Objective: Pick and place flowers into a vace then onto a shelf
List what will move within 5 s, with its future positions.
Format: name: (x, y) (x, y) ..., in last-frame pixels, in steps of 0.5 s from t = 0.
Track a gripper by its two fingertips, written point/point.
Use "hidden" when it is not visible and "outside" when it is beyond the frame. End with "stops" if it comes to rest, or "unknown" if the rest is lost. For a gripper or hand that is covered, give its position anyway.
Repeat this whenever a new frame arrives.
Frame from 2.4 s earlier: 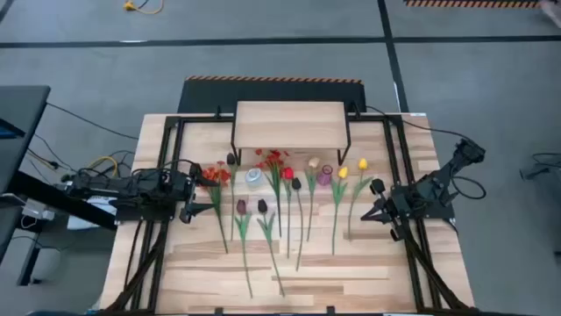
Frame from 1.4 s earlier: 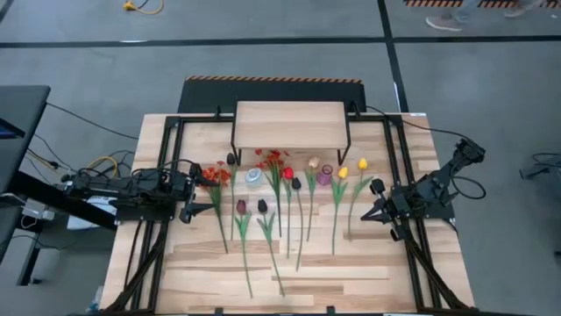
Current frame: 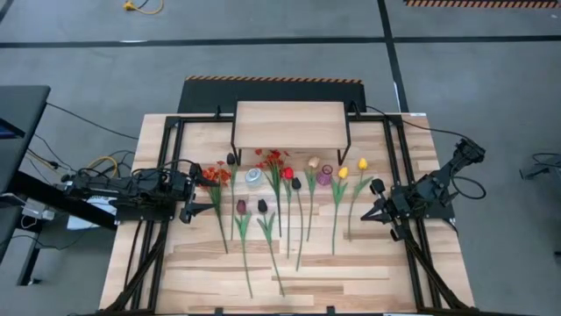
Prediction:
robot's right gripper: (361, 219)/(361, 219) (361, 219)/(361, 219) (361, 219)/(361, 219) (361, 219)/(361, 219) (369, 211)/(369, 211) (365, 190)/(365, 190) (353, 187)/(353, 187) (353, 195)/(353, 195) stops

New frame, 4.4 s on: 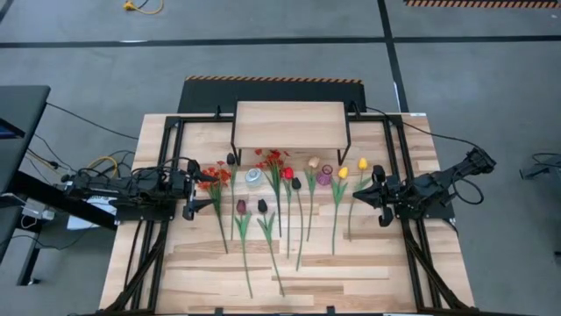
robot's left gripper: (220, 181)/(218, 200) (219, 180)/(217, 199) (216, 183)/(212, 203) (215, 186)/(209, 206) (218, 196)/(210, 216) (225, 201)/(219, 222) (220, 197)/(214, 220) (218, 197)/(211, 221) (215, 205)/(206, 228) stops
robot's right gripper: (353, 195)/(353, 195) (351, 196)/(351, 196) (346, 201)/(346, 201) (342, 208)/(342, 208) (335, 215)/(335, 215) (330, 219)/(330, 219) (318, 218)/(318, 218) (318, 219)/(318, 219) (342, 212)/(342, 212) (349, 199)/(349, 199) (355, 201)/(355, 201)

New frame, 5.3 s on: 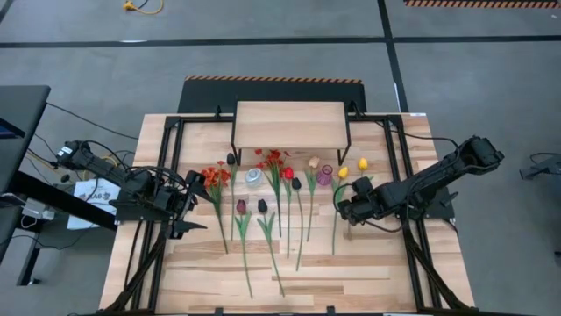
yellow tulip with green stem: (357, 192) (357, 192) (357, 193) (358, 193) (359, 194) (361, 195) (363, 195) (362, 193) (354, 190) (345, 188) (334, 190)
robot's right gripper: (354, 201)/(355, 200) (352, 197)/(357, 195) (355, 195)/(360, 194) (355, 197)/(360, 195) (357, 197)/(358, 197) (360, 199)/(360, 198) (375, 197)/(375, 197) (367, 198)/(367, 198) (357, 196)/(357, 196) (346, 192)/(346, 192) (332, 194)/(332, 194)

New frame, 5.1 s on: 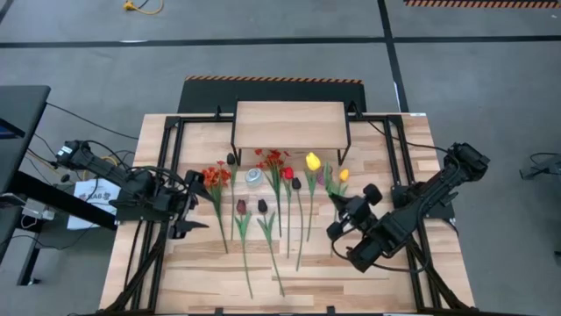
yellow tulip with green stem: (331, 190) (305, 198) (279, 206) (283, 202) (288, 201) (291, 202) (293, 195) (294, 195) (293, 198) stops
robot's left gripper: (217, 201)/(210, 225) (222, 178)/(222, 201) (220, 173)/(221, 196) (220, 171)/(222, 193) (232, 174)/(234, 197) (278, 170)/(283, 192) (289, 183)/(290, 205) (291, 188)/(289, 211) (298, 187)/(297, 209) (299, 187)/(299, 207) (299, 197)/(299, 199)
robot's right gripper: (330, 194)/(330, 194) (318, 198)/(318, 198) (283, 214)/(283, 214) (287, 206)/(287, 206) (294, 214)/(294, 214) (295, 206)/(295, 206) (298, 193)/(298, 193) (297, 197)/(297, 197) stops

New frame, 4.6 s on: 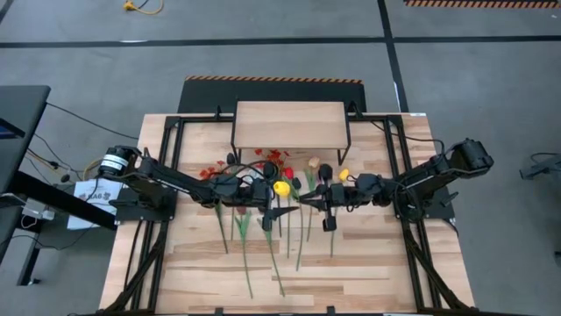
yellow tulip with green stem: (291, 195) (289, 197) (282, 190) (275, 182) (252, 165) (247, 156) (247, 152) stops
robot's left gripper: (299, 189)/(299, 206) (299, 197)/(299, 198) (299, 196)/(299, 196) (284, 182)/(284, 182) (254, 163)/(254, 163) (249, 154)/(249, 154) stops

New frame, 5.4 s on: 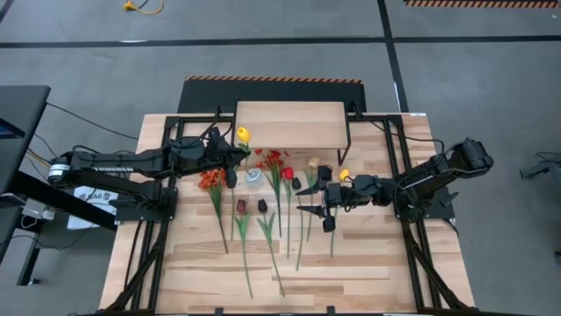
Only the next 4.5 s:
yellow tulip with green stem: (245, 151) (245, 151) (245, 152) (244, 155) (242, 160) (242, 163) (234, 179) (223, 182) stops
robot's left gripper: (250, 151)/(250, 151) (250, 151)/(250, 151) (249, 152)/(249, 152) (249, 154)/(250, 155) (248, 154)/(250, 159) (245, 158)/(247, 163) (235, 157)/(237, 162) (224, 152)/(226, 157) (222, 148)/(224, 154) (215, 157)/(215, 164)

